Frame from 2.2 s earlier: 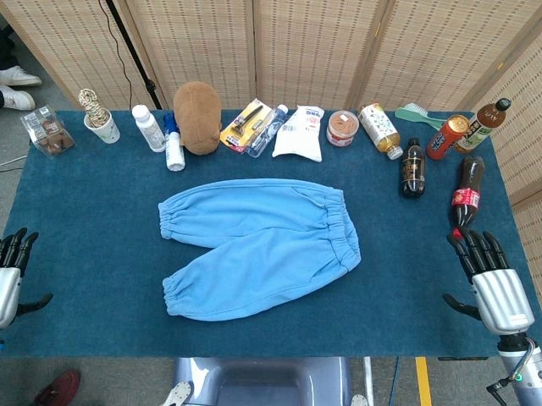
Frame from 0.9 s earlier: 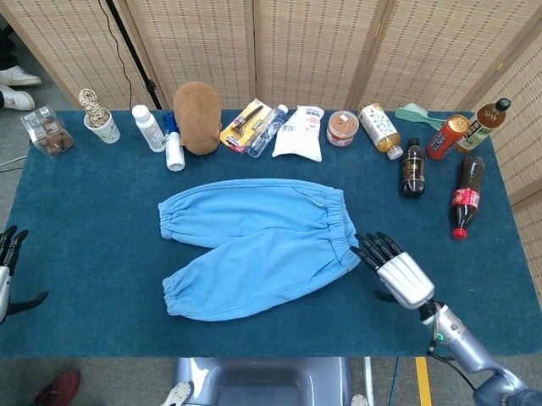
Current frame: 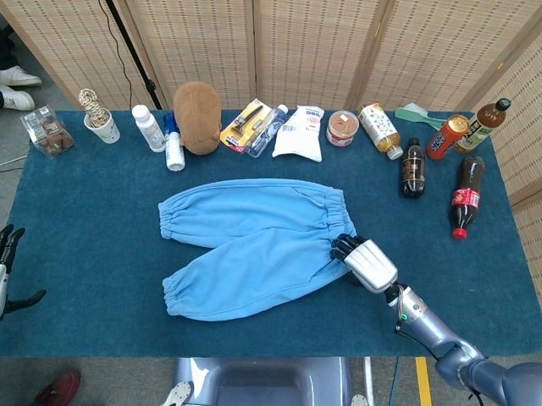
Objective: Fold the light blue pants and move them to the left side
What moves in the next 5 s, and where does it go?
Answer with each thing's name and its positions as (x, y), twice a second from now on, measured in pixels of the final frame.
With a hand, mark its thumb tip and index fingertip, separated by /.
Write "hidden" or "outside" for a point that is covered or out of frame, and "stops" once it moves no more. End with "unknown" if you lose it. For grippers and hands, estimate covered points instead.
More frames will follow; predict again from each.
light blue pants: (257, 246) (257, 245) (257, 245) (257, 245) (257, 244) (257, 242) (257, 238) (255, 229) (252, 219) (252, 215) (253, 215)
left robot hand: (46, 291)/(25, 228) (71, 296)/(62, 234) (118, 306)/(129, 251) (166, 321)/(196, 276) (178, 319)/(210, 282) (183, 310)/(206, 286) (186, 296)/(195, 285) (173, 269)/(180, 258) (160, 237)/(164, 225) (160, 216)/(163, 205) (167, 205)/(169, 194)
right robot hand: (346, 272)/(330, 254) (338, 265)/(329, 255) (337, 263)/(330, 254) (337, 262)/(331, 252) (339, 260)/(334, 251) (341, 259)/(335, 250) (341, 259)/(336, 250) (337, 249)/(333, 238) (333, 224)/(330, 213) (329, 207)/(327, 197) (325, 199)/(323, 189)

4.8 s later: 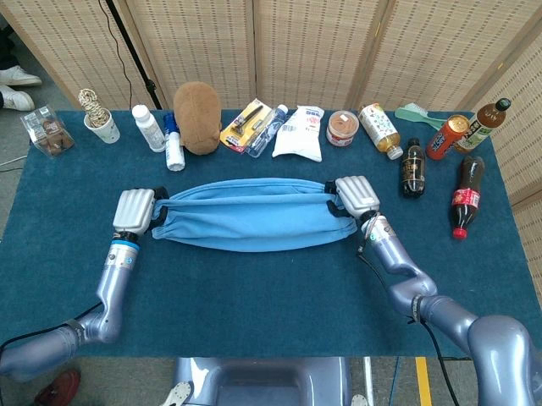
light blue pants: (253, 215) (252, 214) (253, 215) (253, 215) (253, 215) (253, 215) (253, 214) (252, 213) (251, 213) (246, 213) (235, 213)
left robot hand: (166, 207)/(168, 197) (169, 201)/(171, 190) (171, 200)/(169, 162) (155, 198)/(152, 154) (137, 214)/(136, 167) (80, 245)/(69, 197) (71, 247)/(59, 198) stops
right robot hand: (328, 201)/(326, 191) (321, 196)/(318, 185) (323, 201)/(310, 150) (338, 206)/(325, 151) (371, 239)/(347, 190) (364, 246)/(340, 223) (346, 233)/(326, 220) (342, 223)/(326, 208) (340, 220)/(326, 208) (327, 218)/(313, 206) (301, 214)/(285, 199)

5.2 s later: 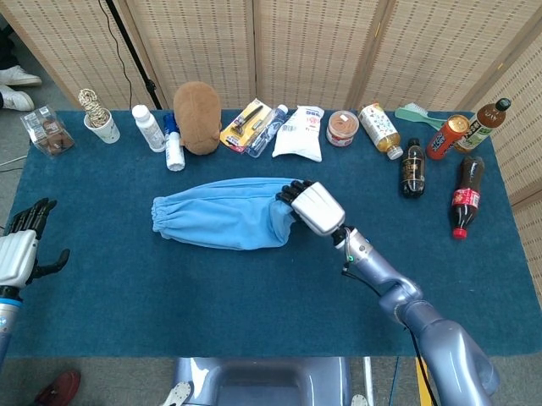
light blue pants: (232, 213) (218, 212) (210, 212) (206, 212) (205, 211) (205, 211) (205, 211) (205, 211) (205, 211) (203, 210) (200, 206)
left robot hand: (68, 250)/(56, 200) (64, 248)/(50, 200) (63, 246)/(50, 199) (63, 247)/(50, 200) (68, 249)/(58, 202) (81, 249)/(75, 201) (106, 241)/(110, 193) (152, 231)/(171, 188) (198, 227)/(228, 191) (193, 238)/(220, 204) (177, 238)/(202, 199)
right robot hand: (292, 213)/(276, 197) (242, 206)/(226, 188) (202, 213)/(186, 198) (189, 216)/(176, 200) (189, 218)/(167, 180) (230, 213)/(210, 155) (326, 220)/(315, 158) (397, 257)/(395, 195) (428, 290)/(438, 226) (430, 293)/(440, 227) (423, 291)/(434, 226)

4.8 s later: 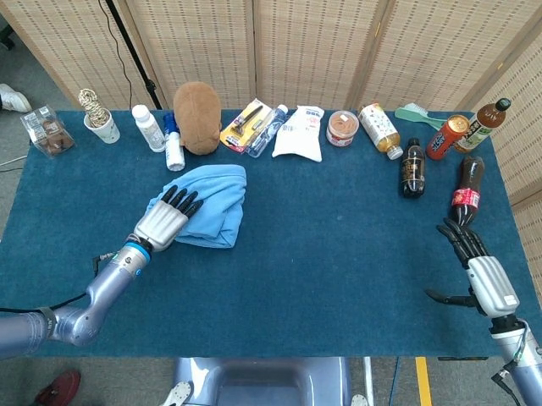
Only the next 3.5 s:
light blue pants: (201, 207) (199, 205) (200, 206) (200, 206) (189, 198) (125, 198) (91, 219) (95, 225)
left robot hand: (180, 237)/(203, 201) (174, 240)/(199, 195) (182, 237)/(205, 194) (187, 229)/(205, 198) (177, 219)/(194, 190) (113, 223)/(126, 190) (81, 248)/(95, 213) (84, 264)/(97, 216)
right robot hand: (425, 291)/(436, 226) (420, 292)/(431, 227) (422, 293)/(433, 227) (423, 293)/(434, 227) (423, 293)/(434, 227) (420, 296)/(430, 230) stops

